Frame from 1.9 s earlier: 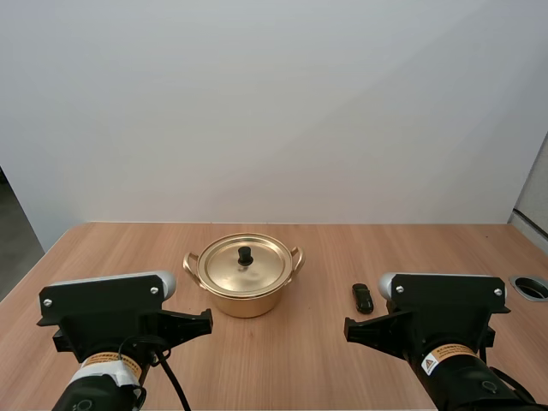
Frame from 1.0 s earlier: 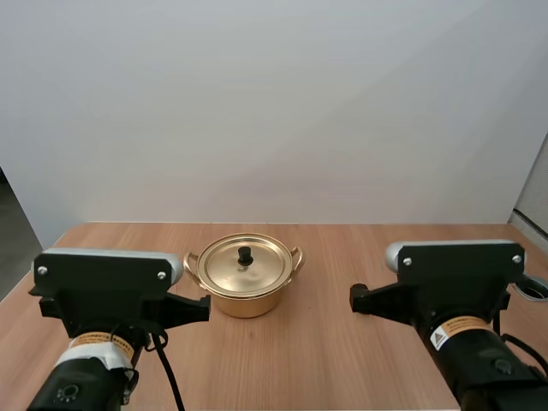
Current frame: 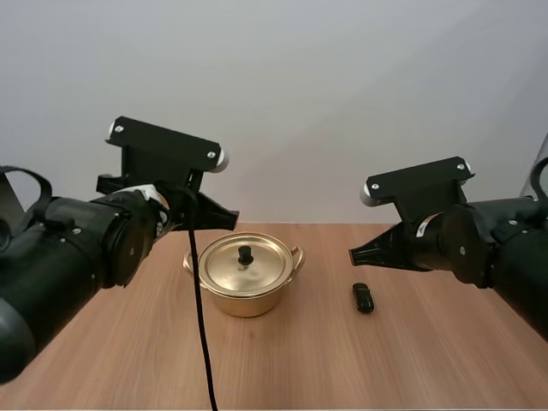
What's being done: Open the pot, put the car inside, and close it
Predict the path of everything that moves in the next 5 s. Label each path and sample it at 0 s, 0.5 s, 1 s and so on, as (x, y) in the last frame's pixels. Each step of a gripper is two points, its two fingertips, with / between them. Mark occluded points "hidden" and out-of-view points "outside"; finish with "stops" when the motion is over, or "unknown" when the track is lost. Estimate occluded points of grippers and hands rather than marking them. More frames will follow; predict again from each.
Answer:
gold pot lid with black knob: (245, 264) (245, 264) (245, 264) (245, 264) (245, 264) (245, 264) (245, 264) (245, 264) (243, 262) (239, 258) (230, 234)
black toy car: (363, 298) (363, 298) (363, 298) (363, 298) (363, 298) (363, 298) (363, 298) (363, 298) (363, 298) (363, 298) (360, 282)
robot's left gripper: (189, 192)/(189, 192) (220, 211)/(232, 219) (233, 215)/(249, 225) (243, 220)/(259, 229) (244, 237)/(259, 246) (237, 225)/(261, 241) (238, 245)/(261, 260) (238, 245)/(261, 260) (237, 245)/(261, 260) (242, 250)/(254, 258) (233, 214)/(245, 222)
robot's right gripper: (398, 243)/(398, 243) (369, 262)/(405, 250) (364, 263)/(401, 251) (366, 266)/(403, 254) (364, 280)/(399, 268) (360, 286)/(394, 275) (359, 289)/(393, 277) (352, 302)/(383, 292) (345, 303)/(376, 296) (352, 302)/(369, 298) (352, 287)/(369, 283)

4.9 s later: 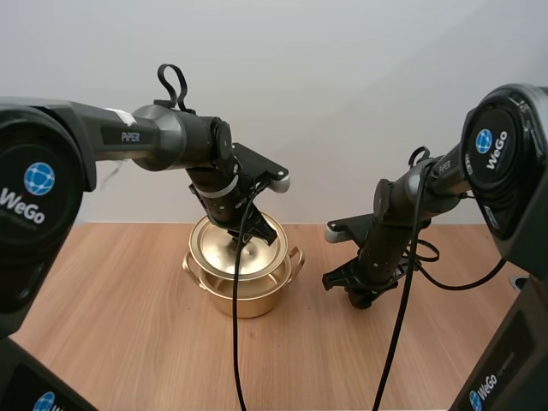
gold pot lid with black knob: (239, 245) (192, 189) (186, 125) (197, 77) (205, 68) (214, 82) (223, 116) (233, 195) (237, 231) (240, 253) (241, 263)
black toy car: (362, 295) (351, 231) (303, 214) (266, 247) (255, 270) (247, 287) (246, 291) (246, 291) (246, 291) (246, 291) hidden
robot's left gripper: (237, 227)/(248, 235) (189, 171)/(201, 179) (177, 102)/(193, 109) (188, 52)/(206, 59) (195, 50)/(213, 55) (203, 64)/(221, 68) (213, 88)/(230, 92) (227, 179)/(241, 183) (241, 226)/(253, 230) (238, 237)/(250, 242) (239, 245)/(250, 250)
robot's right gripper: (352, 297)/(369, 293) (351, 229)/(368, 225) (291, 212)/(306, 206) (250, 252)/(264, 244) (248, 272)/(262, 265) (248, 267)/(265, 258) (332, 198)/(332, 198) (347, 174)/(347, 174) stops

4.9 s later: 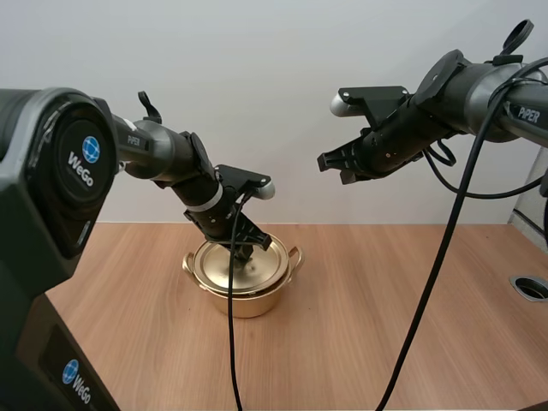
robot's left gripper: (239, 246)/(250, 251) (233, 227)/(256, 237) (236, 136)/(236, 137) (212, 50)/(212, 50) (204, 58)/(204, 58) (178, 87)/(178, 87) (180, 159)/(181, 159) (158, 197)/(159, 197) (162, 225)/(162, 225) (172, 274)/(172, 274) (168, 290)/(168, 290)
robot's right gripper: (345, 175)/(345, 175) (345, 175)/(345, 175) (326, 175)/(326, 175) (337, 84)/(337, 84) (348, 35)/(348, 35) (371, 97)/(371, 97) (366, 152)/(366, 152) (385, 200)/(385, 200) (378, 229)/(378, 229) (372, 272)/(372, 272) (371, 293)/(371, 293)

